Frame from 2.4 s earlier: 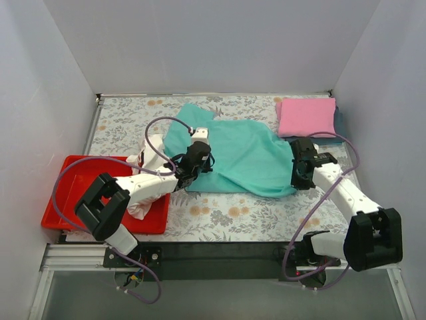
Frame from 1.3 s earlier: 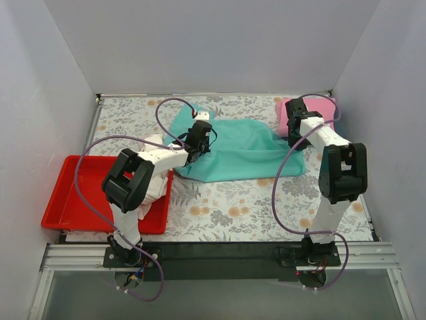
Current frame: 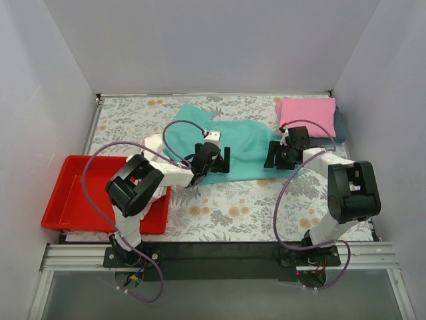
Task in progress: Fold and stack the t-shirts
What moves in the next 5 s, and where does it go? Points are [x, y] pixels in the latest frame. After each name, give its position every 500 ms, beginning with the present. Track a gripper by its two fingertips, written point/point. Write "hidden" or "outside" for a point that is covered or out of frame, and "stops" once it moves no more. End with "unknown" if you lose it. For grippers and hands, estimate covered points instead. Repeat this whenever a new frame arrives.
teal t-shirt: [232, 148] [235, 158] [238, 167] [240, 170] [241, 171] [241, 171] [239, 170] [235, 169] stops
robot's left gripper: [216, 167]/[230, 159] [220, 182]/[234, 175] [232, 189]/[246, 182] [230, 188]/[245, 181] [195, 186]/[209, 176] [197, 189]/[205, 183] [204, 187]/[205, 186] [199, 185]/[199, 185] [190, 195]/[193, 191] [192, 197]/[198, 191] [200, 196]/[204, 192]
robot's right gripper: [266, 166]/[275, 167] [271, 189]/[284, 192] [290, 182]/[304, 189] [298, 170]/[311, 177] [265, 172]/[279, 172] [256, 178]/[269, 177] [255, 176]/[268, 175] [255, 171]/[268, 170] [254, 169]/[267, 168] stops

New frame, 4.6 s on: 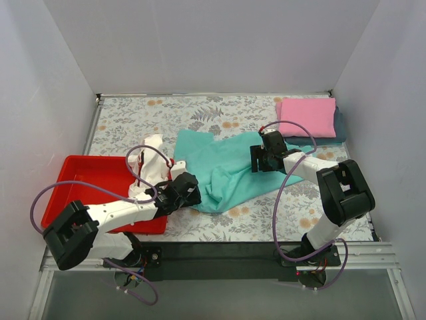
robot's left gripper: [195, 198]/[201, 192] [201, 196]/[204, 192] [201, 200]/[202, 198] [198, 197]/[198, 197] [190, 211]/[190, 211] [202, 221]/[213, 211] [206, 210]/[219, 200] [202, 204]/[214, 194] [197, 201]/[209, 189] [197, 191]/[208, 179] [203, 190]/[214, 180]
robot's right gripper: [254, 168]/[268, 167] [254, 167]/[268, 166] [254, 167]/[268, 166] [254, 167]/[268, 165] [254, 165]/[268, 164] [254, 165]/[268, 164] [242, 175]/[255, 172] [227, 169]/[237, 165] [219, 173]/[221, 173] [229, 180]/[229, 180] [236, 188]/[236, 188]

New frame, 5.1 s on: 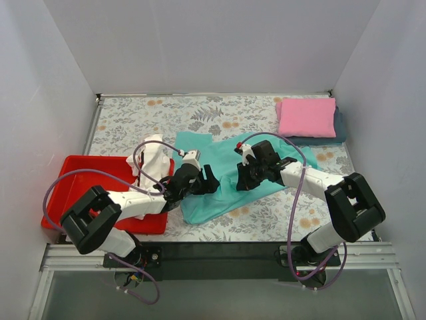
teal t-shirt: [234, 173] [234, 173] [233, 173] [233, 173] [232, 173] [232, 173] [232, 173] [234, 176] [236, 179] [237, 181] [238, 183]
robot's left gripper: [212, 186]/[219, 178] [220, 183]/[221, 183] [215, 183]/[215, 183] [206, 178]/[206, 178] [191, 186]/[196, 180] [194, 178]/[205, 166] [230, 181]/[243, 173] [236, 189]/[250, 183] [231, 194]/[244, 187] [224, 197]/[238, 190] [232, 182]/[247, 175]
robot's right gripper: [237, 188]/[237, 188] [237, 188]/[237, 188] [238, 188]/[238, 188] [231, 177]/[231, 177] [227, 176]/[227, 176] [229, 164]/[239, 160] [266, 170]/[279, 170] [263, 176]/[274, 177] [264, 198]/[275, 200] [272, 190]/[285, 191] [285, 163]/[298, 166]

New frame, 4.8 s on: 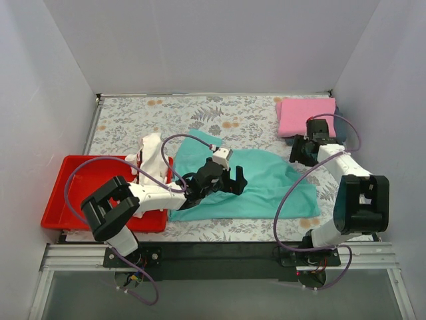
robot's left gripper: [233, 183]/[248, 177] [232, 186]/[247, 180] [244, 187]/[258, 183] [259, 214]/[271, 214] [258, 216]/[269, 216] [259, 216]/[270, 216] [249, 134]/[264, 129] [202, 136]/[215, 125] [199, 132]/[213, 121] [202, 129]/[210, 124] [202, 127]/[202, 127]
robot's right gripper: [292, 161]/[303, 163] [295, 171]/[305, 173] [298, 173]/[298, 173] [300, 162]/[300, 162] [311, 152]/[311, 152] [317, 150]/[325, 153] [308, 154]/[315, 157] [301, 149]/[309, 152] [298, 148]/[305, 151] [297, 148]/[305, 151] [300, 151]/[309, 154]

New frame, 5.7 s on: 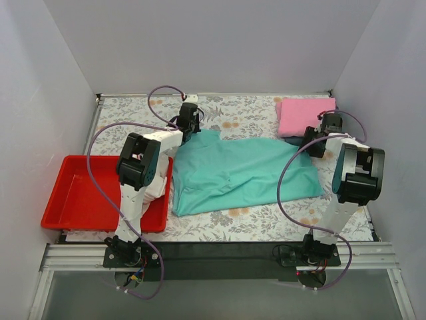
teal t-shirt: [240, 173] [240, 172] [242, 174] [246, 181] [250, 184] stops
robot's left gripper: [198, 124]/[198, 124] [199, 122]/[199, 122] [196, 137]/[196, 137] [199, 159]/[199, 159] [198, 176]/[198, 176] [196, 193]/[207, 184] [208, 179]/[221, 169] [210, 184]/[223, 174] stops
robot's right gripper: [300, 150]/[307, 153] [300, 151]/[300, 151] [305, 149]/[305, 149] [304, 151]/[304, 151] [303, 156]/[303, 156] [306, 149]/[314, 151] [277, 138]/[285, 138] [272, 150]/[279, 149] [276, 159]/[276, 159] [281, 161]/[281, 161] [283, 180]/[287, 180]

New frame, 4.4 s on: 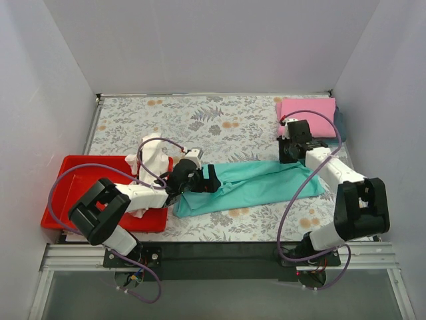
robot's right gripper: [281, 159]/[281, 159] [284, 180]/[286, 180] [280, 160]/[287, 159] [283, 162]/[289, 161] [285, 159]/[291, 159] [286, 160]/[292, 160] [292, 162]/[292, 162] [304, 177]/[304, 177] [303, 177]/[318, 178] [307, 158]/[319, 161] [312, 160]/[321, 164]

